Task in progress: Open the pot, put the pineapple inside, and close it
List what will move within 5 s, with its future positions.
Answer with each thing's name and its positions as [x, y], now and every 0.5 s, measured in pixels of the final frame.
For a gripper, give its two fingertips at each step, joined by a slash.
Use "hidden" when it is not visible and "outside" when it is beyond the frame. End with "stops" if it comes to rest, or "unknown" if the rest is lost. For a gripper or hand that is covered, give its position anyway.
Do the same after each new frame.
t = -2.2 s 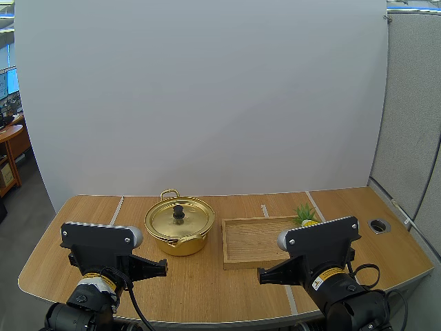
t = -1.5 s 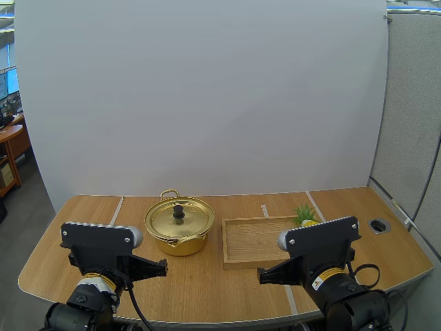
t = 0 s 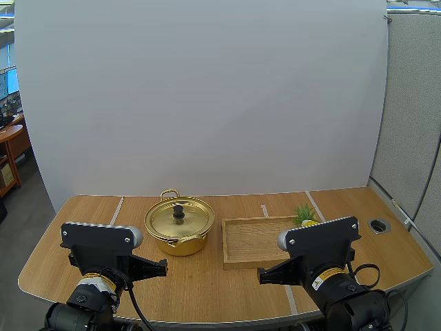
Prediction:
left gripper: [127, 254]/[131, 254] [121, 241]/[126, 242] [116, 228]/[120, 229] [86, 192]/[91, 193] [62, 170]/[67, 170] [76, 170]/[81, 171] [90, 170]/[94, 171] [113, 171]/[117, 173] [144, 180]/[148, 181] [154, 190]/[164, 191] [149, 192]/[170, 196]
right gripper: [294, 257]/[298, 257] [298, 246]/[302, 245] [302, 235]/[306, 234] [322, 204]/[327, 204] [341, 187]/[346, 187] [343, 183]/[348, 183] [345, 179]/[350, 178] [338, 183]/[343, 182] [321, 208]/[326, 207] [308, 238]/[323, 235] [301, 248]/[335, 241]

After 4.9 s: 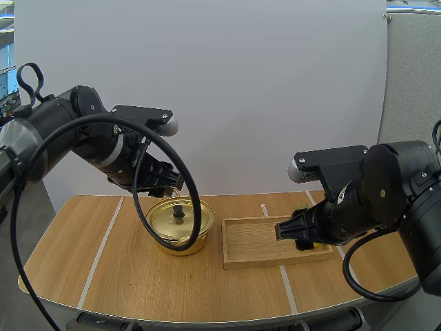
gold pot lid with black knob: [179, 218] [179, 218] [179, 218] [179, 218] [179, 218] [179, 218] [179, 218] [179, 218] [178, 209] [168, 153] [148, 47]
left gripper: [149, 192]/[170, 194] [154, 196]/[174, 203] [160, 200]/[181, 206] [164, 202]/[184, 208] [167, 204]/[187, 210] [170, 206]/[190, 213] [170, 208]/[191, 215] [172, 211]/[187, 217] [173, 202]/[182, 206] [162, 146]/[172, 150] [141, 41]/[152, 44]
right gripper: [300, 248]/[334, 241] [303, 248]/[337, 241] [303, 247]/[337, 240] [302, 245]/[336, 237] [302, 241]/[336, 234] [301, 237]/[335, 230] stops

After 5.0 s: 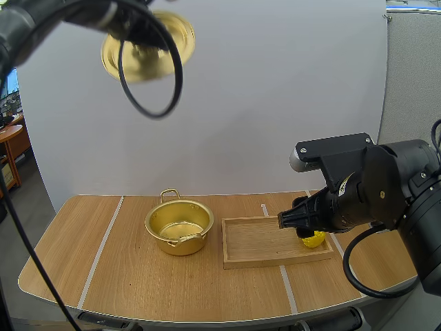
right gripper: [301, 237]/[335, 230] [302, 239]/[336, 232] [310, 238]/[342, 231] [308, 231]/[337, 224] [309, 223]/[336, 215] [313, 224]/[340, 215] [310, 230]/[335, 220] [307, 230]/[332, 221] [305, 231]/[330, 222] [302, 239]/[327, 231] [300, 243]/[325, 234]

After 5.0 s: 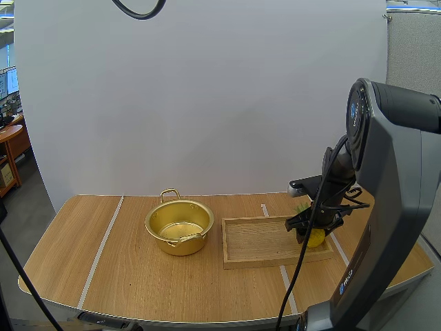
yellow toy pineapple: [310, 228] [311, 228] [311, 222] [300, 177] [223, 185] [197, 188] [185, 199] [179, 214] [181, 223] [181, 227] [182, 228]
right gripper: [300, 243]/[325, 234] [302, 242]/[324, 233] [302, 235]/[325, 227] [291, 193]/[316, 183] [216, 203]/[237, 192] [191, 207]/[211, 196] [179, 217]/[198, 205] [173, 231]/[192, 219] [176, 237]/[196, 224] [176, 235]/[198, 221] [175, 211]/[198, 197]

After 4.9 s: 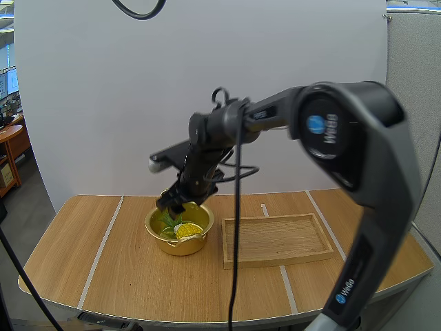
gold pot lid with black knob: hidden hidden hidden hidden hidden hidden hidden hidden [133, 24] [148, 69] [159, 125]
left gripper: outside outside outside outside outside outside outside outside [126, 15]/[137, 20] [141, 62]/[152, 66] [154, 117]/[164, 122]
right gripper: [174, 219]/[196, 205] [180, 179]/[206, 164] [227, 185]/[254, 167] [264, 205]/[292, 185] [283, 228]/[312, 207] [291, 232]/[319, 212] [289, 245]/[318, 224] [294, 245]/[323, 223] stops

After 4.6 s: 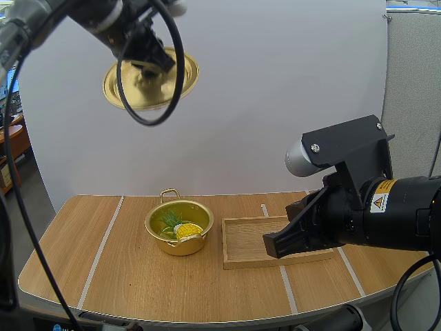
gold pot lid with black knob: [151, 79] [161, 136] [172, 194] [174, 202] [177, 210] [178, 218] stops
left gripper: [144, 71]/[155, 75] [156, 129]/[166, 133] [169, 187]/[178, 191] [171, 196]/[180, 199] [174, 204]/[183, 208] [174, 213]/[183, 216] [174, 213]/[183, 217] [173, 212]/[186, 217] [172, 212]/[188, 217] [170, 211]/[190, 218] [169, 205]/[189, 212]

